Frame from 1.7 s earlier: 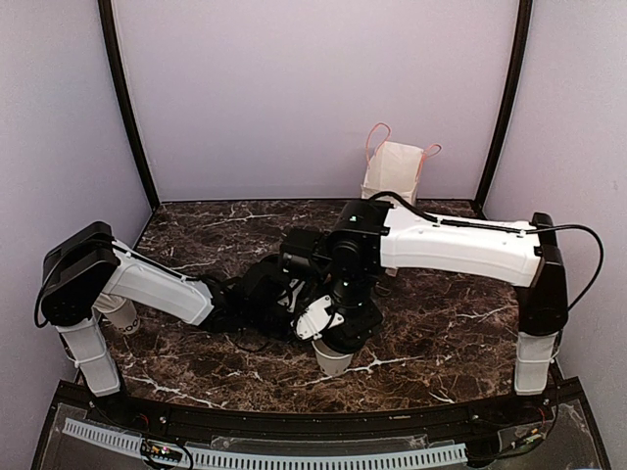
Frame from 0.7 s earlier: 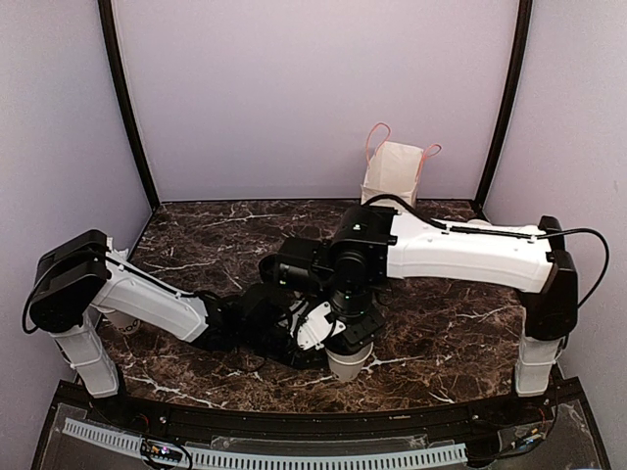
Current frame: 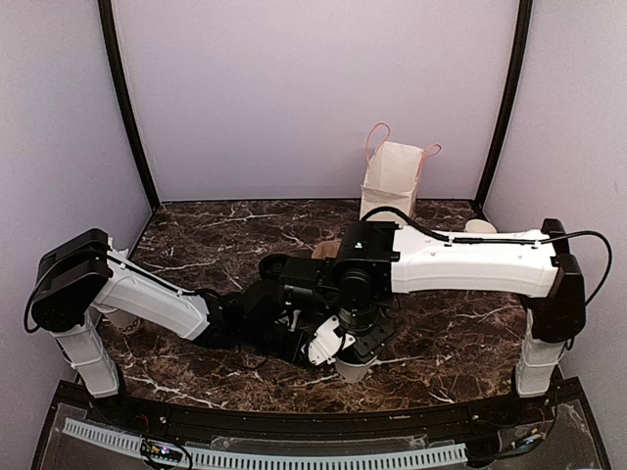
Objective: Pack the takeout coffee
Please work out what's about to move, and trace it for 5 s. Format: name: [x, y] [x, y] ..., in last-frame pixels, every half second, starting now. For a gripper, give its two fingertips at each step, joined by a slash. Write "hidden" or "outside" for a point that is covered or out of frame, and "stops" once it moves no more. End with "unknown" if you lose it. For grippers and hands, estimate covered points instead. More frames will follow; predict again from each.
robot's left gripper: [314, 352]/[326, 356] [314, 353]/[326, 356] [313, 353]/[326, 357] [313, 355]/[325, 358] [313, 354]/[325, 358] [292, 327]/[313, 333] [304, 331]/[322, 332] [317, 343]/[332, 344] [319, 346]/[330, 346] [319, 345]/[329, 346] [314, 339]/[327, 339]
robot's right gripper: [369, 351]/[346, 322] [378, 345]/[353, 316] [378, 352]/[353, 323] [372, 352]/[345, 320] [374, 351]/[346, 317] [389, 308]/[377, 274] [384, 332]/[384, 310] [374, 325]/[375, 311] [363, 333]/[364, 319] [366, 325]/[367, 306] [377, 324]/[379, 307]

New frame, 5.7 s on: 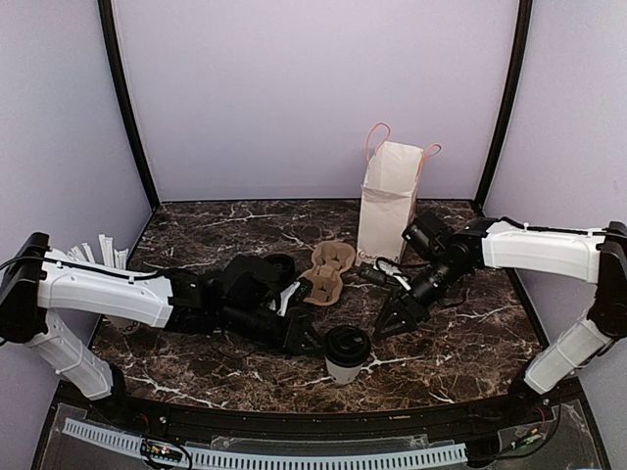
white paper coffee cup: [345, 362] [349, 361] [349, 361] [349, 361] [346, 358] [341, 352] [341, 352] [341, 352] [338, 350] [333, 348] [330, 350]
black plastic cup lid: [347, 345] [350, 345] [350, 345] [350, 345] [347, 341] [343, 335] [343, 335] [343, 335] [340, 332] [334, 330] [330, 333]
robot's left gripper: [314, 349]/[325, 349] [318, 351]/[330, 350] [320, 355]/[330, 352] [320, 359]/[330, 356] [319, 354]/[329, 352] [312, 310]/[325, 310] [311, 317]/[331, 321] [306, 312]/[329, 319] [321, 313]/[339, 317] [312, 320]/[327, 322] [302, 316]/[318, 316]
robot's right gripper: [376, 335]/[377, 327] [374, 341]/[376, 334] [373, 342]/[375, 338] [372, 343]/[375, 342] [372, 344]/[375, 345] [365, 326]/[367, 319] [368, 324]/[370, 315] [375, 334]/[375, 321] [366, 342]/[369, 324] [356, 319]/[362, 305] [354, 310]/[361, 296]

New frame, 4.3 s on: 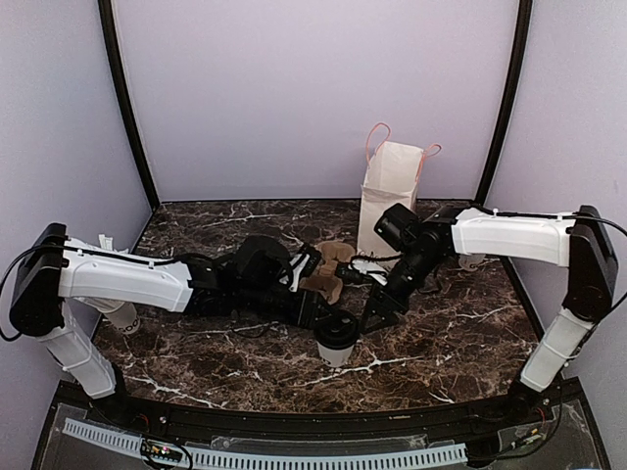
white paper coffee cup: [335, 347] [331, 349] [330, 350] [330, 350] [331, 350] [330, 350] [329, 350] [332, 352] [337, 356] [347, 350] [351, 352]
black plastic cup lid: [336, 328] [331, 332] [330, 333] [330, 333] [331, 333] [330, 332] [329, 332] [332, 336] [338, 342] [351, 329] [353, 334]
robot's left gripper: [320, 314]/[336, 317] [308, 322]/[322, 323] [292, 314]/[308, 313] [295, 323]/[309, 321] [300, 325]/[313, 323] [301, 325]/[312, 323] [301, 327]/[309, 324] [297, 328]/[305, 325] [284, 330]/[298, 327] [293, 321]/[309, 320] [320, 328]/[341, 335]
robot's right gripper: [362, 330]/[367, 314] [350, 312]/[358, 298] [360, 320]/[365, 307] [358, 340]/[360, 331] [354, 342]/[358, 334] [353, 342]/[358, 335] [352, 343]/[359, 338] [352, 326]/[360, 319] [358, 311]/[368, 300] [366, 312]/[375, 299] [368, 315]/[374, 300]

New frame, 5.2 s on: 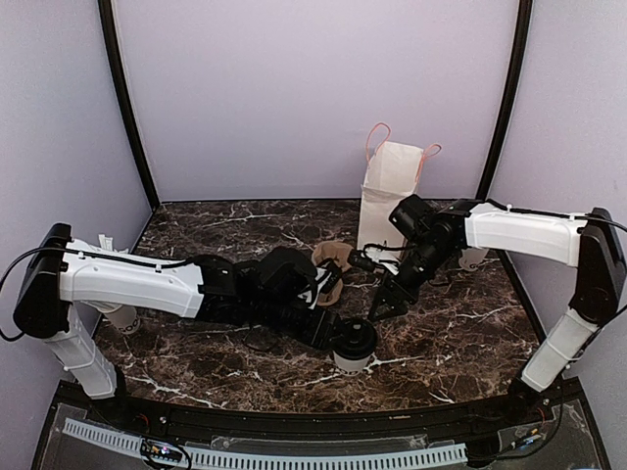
white paper coffee cup: [353, 352] [356, 352] [352, 348] [346, 344] stops
black plastic cup lid: [355, 337] [357, 335] [352, 330] [347, 325] stops
robot's left gripper: [325, 328]/[346, 336] [330, 326]/[348, 331] [330, 327]/[347, 331] [321, 329]/[338, 334] [311, 326]/[329, 331] [300, 303]/[314, 302] [314, 310]/[327, 308] [314, 316]/[326, 314] [318, 317]/[329, 315] stops
robot's right gripper: [371, 319]/[376, 304] [381, 324]/[380, 304] [375, 335]/[377, 312] [368, 312]/[374, 293] [368, 310]/[376, 291] [379, 326]/[386, 315] [374, 335]/[378, 331] [370, 330]/[373, 327] [369, 330]/[373, 328] stops

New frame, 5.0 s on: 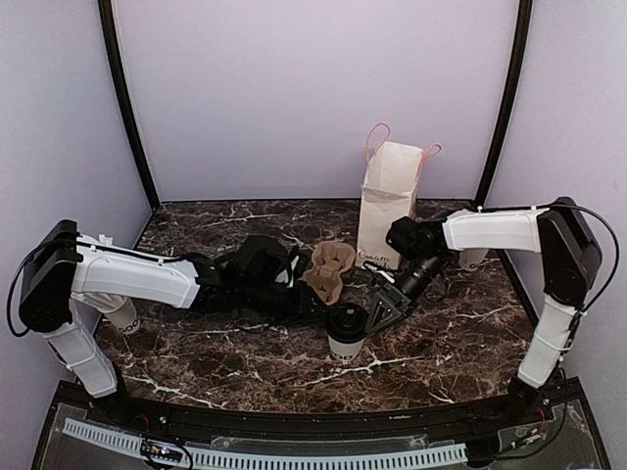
white paper coffee cup: [346, 341] [344, 338] [342, 336] [342, 336] [342, 336] [340, 336] [338, 337] [339, 336] [341, 336] [341, 336] [335, 332]
black plastic cup lid: [347, 321] [345, 319] [343, 317] [343, 317] [343, 317] [341, 318] [339, 319] [340, 318] [342, 318] [342, 318] [336, 314]
robot's left gripper: [319, 319]/[327, 316] [315, 313]/[325, 311] [307, 293]/[326, 293] [320, 273]/[351, 291] [318, 299]/[350, 323] [327, 301]/[359, 325] [329, 302]/[358, 323] [326, 300]/[359, 327] [325, 300]/[357, 327] [326, 303]/[357, 329] [328, 305]/[355, 327]
robot's right gripper: [369, 332]/[376, 331] [368, 326]/[373, 322] [371, 306]/[374, 296] [424, 202]/[432, 183] [475, 196]/[497, 189] [470, 196]/[491, 189] [469, 197]/[489, 190] [468, 198]/[488, 191] stops

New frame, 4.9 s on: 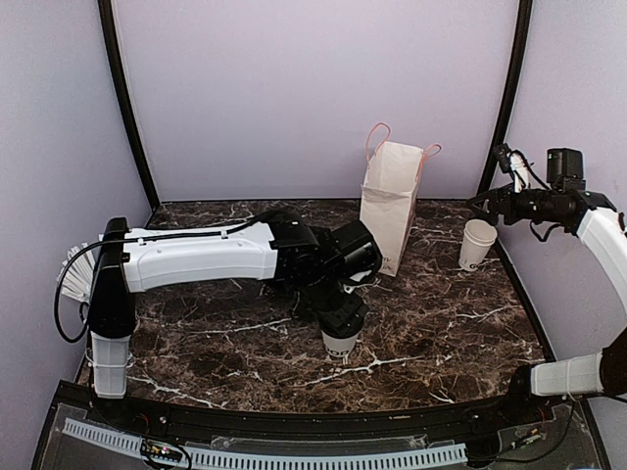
white paper coffee cup: [341, 336] [288, 299] [235, 261] [219, 252] stops
black plastic cup lid: [342, 318] [287, 281] [232, 245] [216, 234] stops
white paper bag with orange handles: [388, 208] [388, 208] [388, 208] [388, 208] [388, 208] [390, 207] [394, 206] [408, 206] [422, 219] [430, 241] [432, 230]
robot's left gripper: [328, 305]/[355, 327] [296, 285]/[324, 305] [210, 228]/[240, 235] [195, 233]/[222, 237] [199, 222]/[233, 226] [209, 196]/[243, 200] [222, 218]/[254, 222] [230, 221]/[261, 223] [239, 223]/[266, 226] [283, 236]/[307, 238] [313, 246]/[334, 249]
robot's right gripper: [468, 203]/[488, 196] [468, 203]/[488, 196] [467, 203]/[487, 197] [469, 204]/[490, 196] [469, 197]/[490, 189] [429, 172]/[448, 163] [409, 182]/[432, 181] [428, 178]/[428, 178] [460, 172]/[460, 172] [470, 210]/[470, 210] [472, 203]/[472, 203]

